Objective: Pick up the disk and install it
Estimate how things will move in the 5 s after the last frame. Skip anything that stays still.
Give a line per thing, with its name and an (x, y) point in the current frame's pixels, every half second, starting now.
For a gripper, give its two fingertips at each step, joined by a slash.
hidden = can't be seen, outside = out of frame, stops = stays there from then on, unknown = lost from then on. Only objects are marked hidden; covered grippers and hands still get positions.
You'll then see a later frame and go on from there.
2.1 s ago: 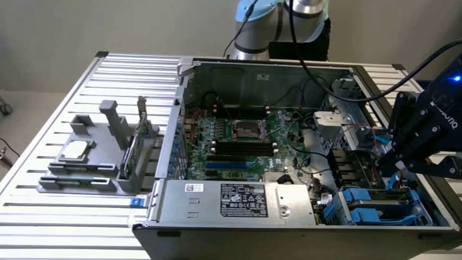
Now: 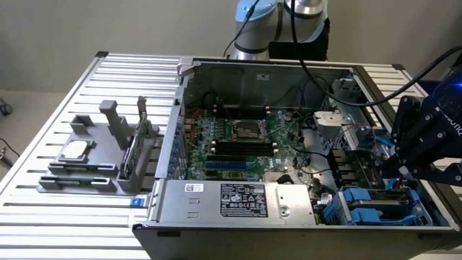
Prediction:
gripper: (388, 178)/(385, 173) (388, 178)/(385, 173) (389, 181)/(384, 170) (389, 181)/(384, 170) (388, 179)/(383, 169) (387, 179)/(382, 169) (384, 177)/(380, 167) (382, 176)/(378, 166) (384, 176)/(379, 166) stops

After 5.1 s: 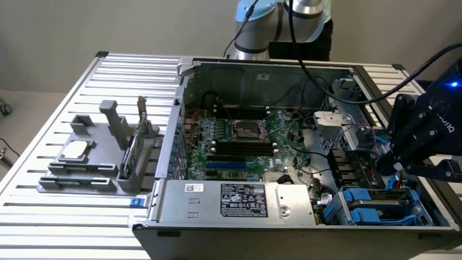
gripper: (383, 173)/(381, 169) (384, 175)/(382, 171) (385, 180)/(383, 176) (382, 183)/(381, 180) (381, 187)/(379, 183) (380, 189)/(379, 185) (381, 191)/(380, 187) stops

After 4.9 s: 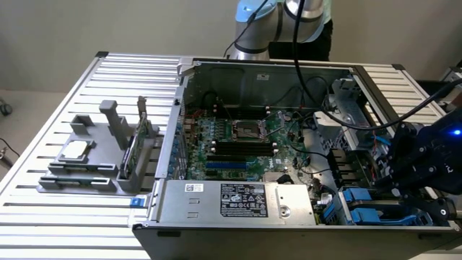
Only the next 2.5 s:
gripper: (381, 193)/(380, 189) (381, 193)/(379, 189) (382, 195)/(379, 186) (374, 195)/(371, 185) (373, 188)/(371, 182) (372, 182)/(372, 182)

